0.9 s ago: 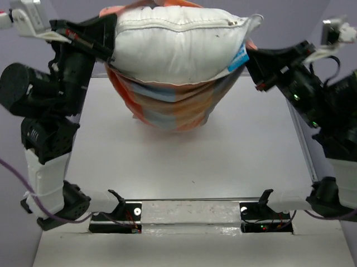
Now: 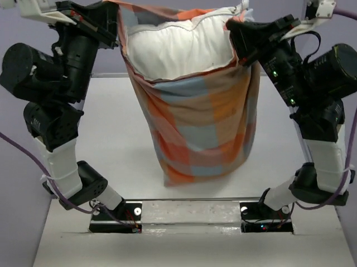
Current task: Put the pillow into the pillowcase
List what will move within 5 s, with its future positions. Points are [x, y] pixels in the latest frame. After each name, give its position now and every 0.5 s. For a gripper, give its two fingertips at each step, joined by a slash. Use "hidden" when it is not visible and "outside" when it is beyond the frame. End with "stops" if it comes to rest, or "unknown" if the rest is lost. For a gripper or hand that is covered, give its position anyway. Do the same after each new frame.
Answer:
white pillow: [189, 81] [179, 67] [161, 128] [112, 106] hidden hidden hidden hidden hidden hidden hidden
orange and blue checked pillowcase: [194, 99] [179, 69] [159, 116] [113, 102] [140, 108] [168, 113] [178, 121] [180, 124] [178, 124] [173, 128] [176, 148]
robot's left gripper: outside [94, 9]/[94, 9] [56, 4]/[56, 4] outside outside [200, 39]/[221, 48] [105, 59]/[133, 57] [87, 124]/[106, 115] [113, 121]/[113, 121] [87, 105]/[99, 98] [108, 107]/[126, 100]
robot's right gripper: [232, 18]/[232, 18] [254, 27]/[254, 27] [255, 34]/[255, 34] [146, 146]/[146, 146] [161, 150]/[161, 150] [231, 135]/[231, 135] [238, 122]/[256, 125] [231, 128]/[248, 132] [230, 129]/[230, 129] [234, 121]/[234, 121] [235, 109]/[249, 114]

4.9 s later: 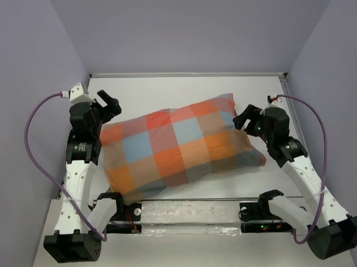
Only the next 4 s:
orange and blue checked pillowcase: [175, 148] [178, 147] [182, 143] stops
robot's left gripper: [99, 109]/[117, 101] [102, 127]/[119, 117] [122, 120]/[127, 116] [123, 97]/[138, 88] [155, 122]/[171, 119] [139, 124]/[153, 117] [122, 100]/[139, 97] [97, 92]/[118, 97] [62, 103]/[86, 115]
robot's right gripper: [235, 118]/[248, 123] [227, 101]/[239, 106] [243, 97]/[243, 97] [247, 87]/[257, 94] [224, 116]/[224, 116] [233, 116]/[233, 116] [260, 79]/[274, 86] [330, 101]/[349, 99] [333, 106]/[354, 102]

